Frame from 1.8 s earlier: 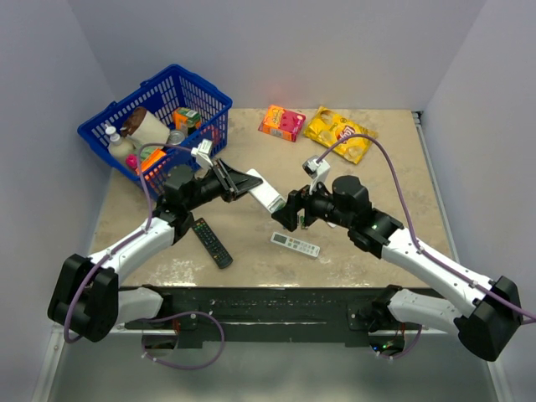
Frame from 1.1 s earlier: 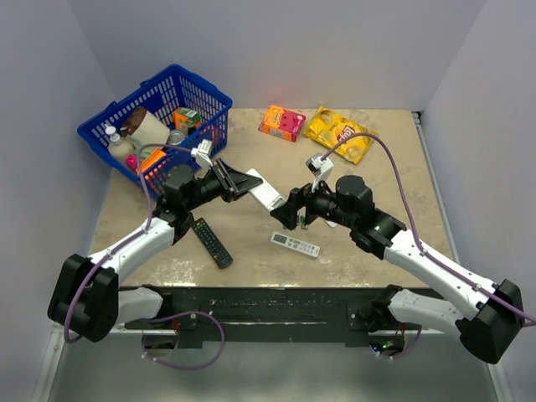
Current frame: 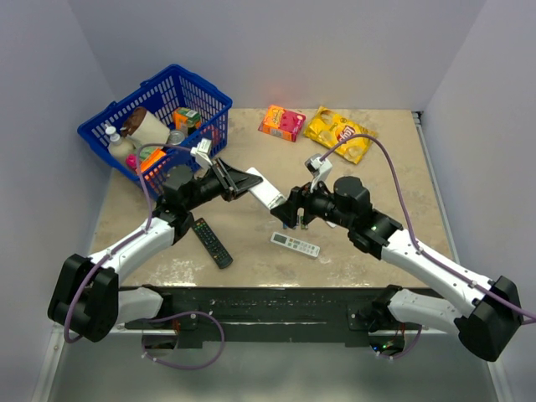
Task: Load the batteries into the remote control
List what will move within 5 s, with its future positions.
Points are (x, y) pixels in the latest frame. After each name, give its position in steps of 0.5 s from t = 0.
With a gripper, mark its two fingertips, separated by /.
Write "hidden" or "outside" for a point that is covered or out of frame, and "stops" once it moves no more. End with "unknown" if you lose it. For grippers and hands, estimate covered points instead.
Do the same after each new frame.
white remote with open battery compartment: (265, 190) (265, 190) (265, 191) (265, 191) (265, 190) (265, 189) (262, 185) (259, 182) stops
green battery: (276, 208) (276, 208) (276, 208) (276, 207) (277, 206) (279, 201) (278, 197) (275, 192) stops
robot's left gripper: (260, 180)/(261, 178) (260, 180)/(261, 178) (260, 181)/(261, 179) (260, 181)/(260, 179) (259, 180)/(260, 178) (258, 180)/(259, 177) (255, 176)/(255, 174) (253, 172)/(254, 170) (250, 172)/(251, 170) stops
robot's right gripper: (272, 210)/(287, 199) (270, 209)/(287, 199) (271, 208)/(288, 198) (272, 210)/(288, 200) (273, 208)/(285, 201) (275, 204)/(284, 199) (273, 201)/(281, 196) (272, 198)/(278, 195) (270, 199)/(274, 197) stops

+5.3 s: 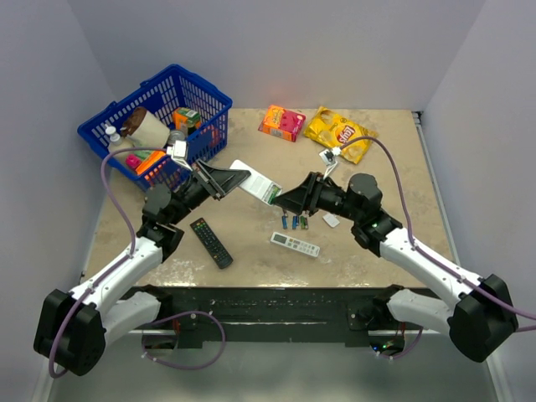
white remote with open battery compartment: (255, 183) (252, 182) (249, 179) (248, 179) (248, 177) (248, 177) (246, 187) (246, 203) (248, 211) stops
green battery: (272, 194) (269, 194) (265, 192) (264, 192) (264, 190) (263, 189) (260, 199) (257, 215) (259, 223) stops
robot's left gripper: (248, 172)/(249, 171) (245, 171)/(246, 171) (241, 168)/(244, 170) (243, 168)/(245, 169) (245, 165)/(248, 167) (243, 164)/(246, 166) (240, 175)/(243, 176) (241, 192)/(244, 192) (241, 201)/(244, 201) stops
robot's right gripper: (274, 199)/(279, 198) (281, 187)/(290, 185) (275, 183)/(285, 182) (265, 186)/(273, 187) (267, 182)/(271, 183) (262, 184)/(278, 188) (286, 174)/(310, 172) (299, 196)/(321, 194) (307, 216)/(313, 214) (306, 221)/(309, 220) (300, 216)/(302, 216)

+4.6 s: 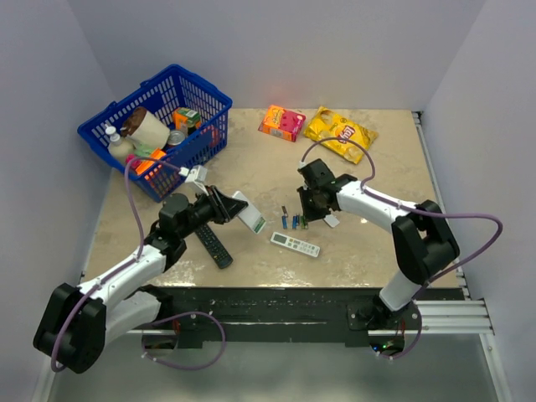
white remote with open battery compartment: (249, 213) (248, 213) (249, 211) (249, 211) (250, 212) (250, 211) (251, 205) (252, 200) (251, 193) (252, 187) (252, 183)
green battery: (260, 224) (258, 225) (258, 224) (258, 224) (259, 224) (259, 224) (262, 217) (265, 212) (266, 203) (268, 195) (267, 191)
green battery: (302, 223) (302, 223) (302, 223) (303, 223) (303, 222) (303, 222) (300, 214) (295, 198) (287, 186) (276, 187) (271, 188)
robot's left gripper: (243, 202)/(246, 202) (244, 202)/(247, 202) (245, 200)/(247, 201) (244, 200)/(247, 201) (245, 201)/(248, 202) (245, 200)/(248, 200) (245, 194)/(247, 194) (246, 190)/(248, 190) (245, 183)/(247, 182) (245, 176)/(246, 175) (244, 173)/(245, 172)
robot's right gripper: (304, 220)/(307, 219) (299, 216)/(301, 215) (300, 217)/(302, 217) (301, 218)/(303, 218) (300, 218)/(304, 218) (301, 218)/(303, 217) (299, 208)/(301, 208) (295, 192)/(297, 192) (286, 177)/(287, 178) (274, 178)/(275, 178) (271, 179)/(273, 180)

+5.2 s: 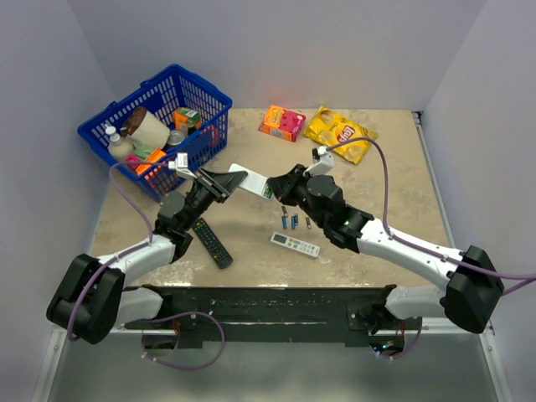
robot's right gripper: (270, 180)/(272, 180) (269, 181)/(270, 182) (267, 181)/(271, 181) (270, 179)/(276, 180) (270, 177)/(278, 177) (275, 168)/(288, 165) (285, 167)/(293, 162) (280, 181)/(286, 175) (277, 184)/(283, 178) (276, 184)/(279, 180) (274, 182)/(274, 182)

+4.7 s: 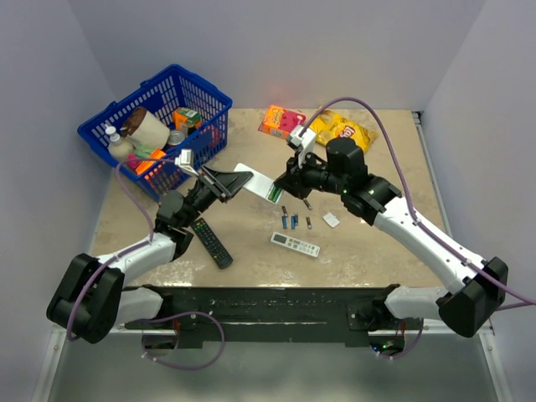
green battery: (273, 193) (272, 193) (271, 193) (268, 195) (269, 197) (272, 201) (272, 202) stops
green battery: (276, 194) (276, 194) (274, 196) (271, 197) (272, 200) (275, 204) (275, 204) stops
robot's left gripper: (251, 173)/(251, 172) (251, 172)/(251, 171) (251, 171)/(251, 169) (251, 170)/(251, 168) (253, 171)/(253, 170) (256, 175)/(256, 174) (256, 175)/(256, 174) (258, 176)/(258, 175) stops
robot's right gripper: (275, 182)/(276, 181) (273, 183)/(273, 183) (272, 185)/(272, 185) (271, 186)/(271, 186) (273, 189)/(273, 189) (274, 191)/(274, 190) (274, 191)/(275, 190) (274, 187)/(278, 185) (281, 183)/(292, 176) (280, 198)/(288, 192) (282, 195)/(287, 191)

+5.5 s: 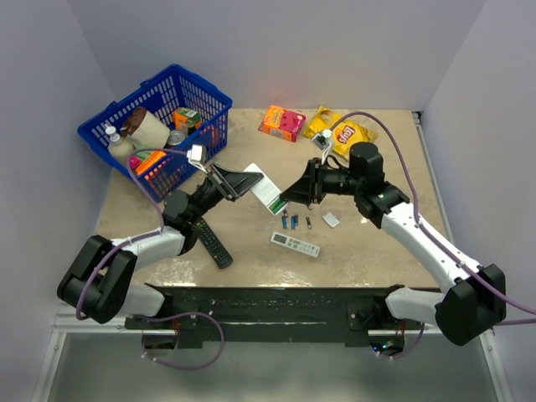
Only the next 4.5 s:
white remote with open battery compartment: (265, 189) (266, 188) (266, 185) (263, 181) (256, 182) (251, 192) (249, 194) (248, 194) (248, 191) (249, 189)
green battery: (276, 203) (276, 203) (275, 201) (274, 196) (266, 197) (258, 206) (256, 208) (256, 208) (258, 203) (260, 200)
green battery: (279, 206) (278, 206) (278, 203) (276, 199) (269, 199) (261, 208) (258, 211) (257, 210) (261, 206) (263, 203)
white battery cover: (331, 219) (331, 219) (331, 219) (331, 219) (331, 219) (331, 219) (331, 220) (329, 214) (319, 197) (312, 183)
robot's left gripper: (262, 174)/(262, 174) (263, 172)/(263, 172) (265, 169)/(265, 169) (262, 165)/(262, 165) (254, 166)/(256, 167) (248, 177)/(250, 177) (244, 180)/(247, 180) (245, 181)/(248, 181) (244, 181)/(247, 181) (241, 169)/(241, 167)
robot's right gripper: (281, 196)/(283, 194) (280, 197)/(281, 196) (280, 196)/(281, 195) (283, 191)/(291, 184) (298, 180)/(311, 173) (318, 214)/(327, 211) (323, 221)/(330, 219) (325, 222)/(328, 221) (325, 217)/(325, 217) (297, 170)/(297, 170)

